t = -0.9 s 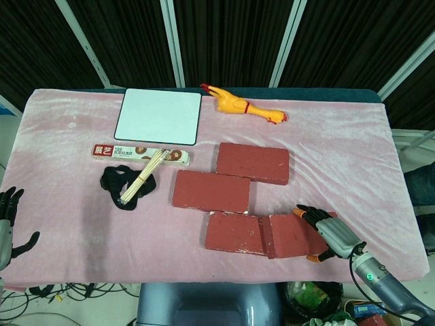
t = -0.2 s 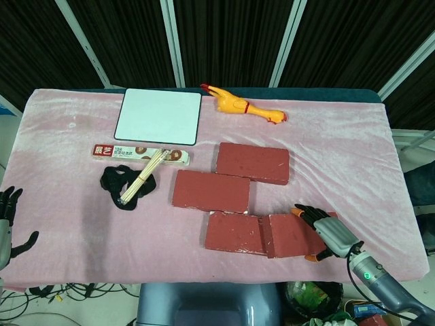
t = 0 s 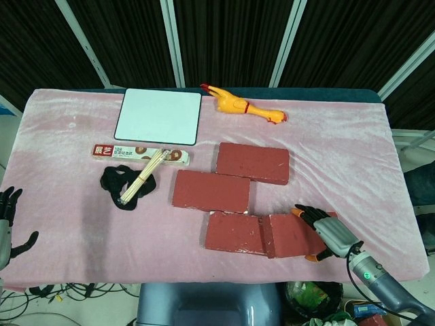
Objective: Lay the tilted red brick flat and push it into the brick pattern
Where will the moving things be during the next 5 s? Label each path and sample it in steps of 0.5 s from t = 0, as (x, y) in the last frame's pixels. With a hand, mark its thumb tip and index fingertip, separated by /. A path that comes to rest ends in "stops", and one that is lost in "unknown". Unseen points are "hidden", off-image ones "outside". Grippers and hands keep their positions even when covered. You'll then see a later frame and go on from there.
red brick: (301, 235) (301, 234) (303, 229) (320, 218) (327, 208) (321, 203) (312, 202) (302, 201) (298, 200) (294, 199) (290, 199)
right robot hand: (305, 257)/(292, 210) (304, 256)/(292, 208) (302, 251)/(291, 206) (316, 240)/(305, 194) (319, 229)/(311, 184) (311, 222)/(307, 177) (303, 221)/(299, 176) (294, 221)/(289, 177) (289, 219)/(283, 176) (286, 218)/(280, 175) (282, 218)/(276, 175)

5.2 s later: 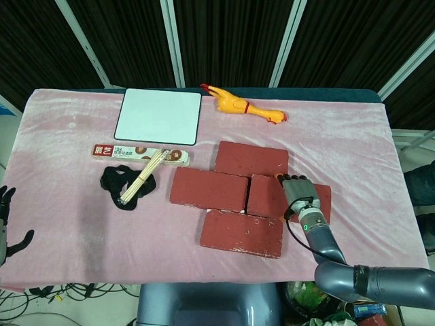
red brick: (289, 199) (288, 199) (288, 199) (286, 200) (285, 200) (284, 202) (283, 202) (282, 202) (281, 204) stops
right robot hand: (281, 218)/(275, 175) (279, 218)/(275, 175) (279, 218)/(275, 175) (277, 219)/(273, 176) (276, 219)/(272, 176) (275, 220)/(272, 177) (274, 221)/(271, 178) (273, 221)/(270, 177) (272, 221)/(269, 178) (271, 221)/(268, 178) (279, 213)/(278, 166)

